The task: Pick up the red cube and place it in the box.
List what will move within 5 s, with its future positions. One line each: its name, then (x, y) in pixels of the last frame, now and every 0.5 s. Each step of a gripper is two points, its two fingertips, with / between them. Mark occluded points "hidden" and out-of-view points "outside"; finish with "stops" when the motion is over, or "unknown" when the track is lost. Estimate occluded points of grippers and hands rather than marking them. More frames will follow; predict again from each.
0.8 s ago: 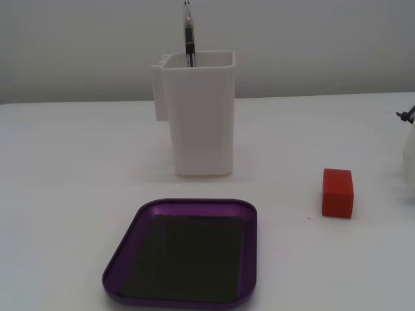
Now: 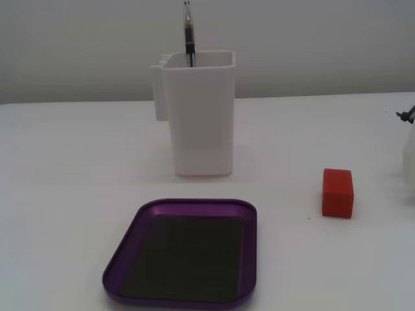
red block: (338, 193) (338, 193) (338, 193) (338, 193) (338, 193) (340, 193) (346, 193) (352, 187) (322, 172) (270, 178) (228, 185)
white gripper: (407, 181)/(414, 193) (404, 179)/(413, 190) (377, 151)/(392, 166) (343, 130)/(381, 148) (308, 144)/(375, 156) (302, 179)/(365, 180) (316, 190)/(367, 190) (328, 193)/(369, 192) (297, 178)/(340, 179) (247, 183)/(289, 188) (206, 189)/(248, 198)

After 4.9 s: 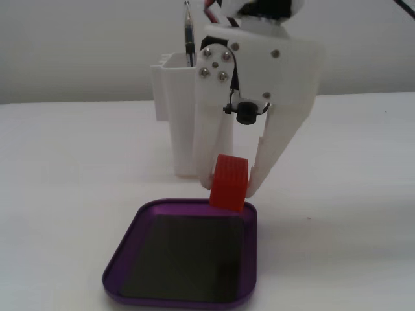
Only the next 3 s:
red block: (229, 183) (225, 195) (221, 208) (212, 206) (193, 183) (195, 229) (205, 232)
purple tray with black base: (185, 252) (178, 253) (170, 254) (166, 255) stops
white gripper: (207, 187)/(248, 196) (203, 199)/(245, 207) (200, 212)/(242, 219) (190, 210)/(232, 217) (171, 187)/(212, 197) (173, 218)/(225, 226) outside

